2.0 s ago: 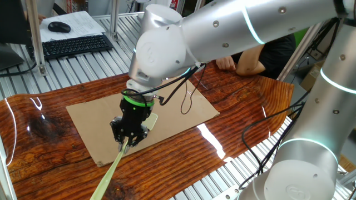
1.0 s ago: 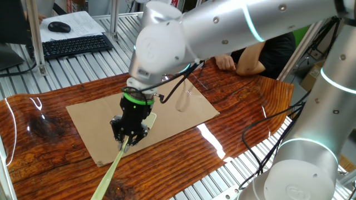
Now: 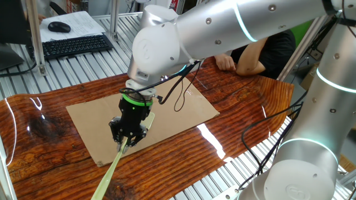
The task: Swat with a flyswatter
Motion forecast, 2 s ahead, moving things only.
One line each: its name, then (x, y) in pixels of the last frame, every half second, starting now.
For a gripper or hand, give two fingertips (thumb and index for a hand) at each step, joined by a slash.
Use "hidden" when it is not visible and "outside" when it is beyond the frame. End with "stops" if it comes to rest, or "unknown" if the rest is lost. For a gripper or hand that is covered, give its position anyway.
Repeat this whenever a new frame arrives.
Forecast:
human hand on the left: (40, 23)/(46, 17) (40, 23)/(46, 17) (40, 23)/(46, 17) (51, 21)/(59, 15) (58, 19)/(67, 13)
gripper: (120, 151)/(123, 152) (119, 150)/(125, 152) (117, 147)/(127, 150) (122, 146)/(122, 146) (127, 139)/(127, 139)

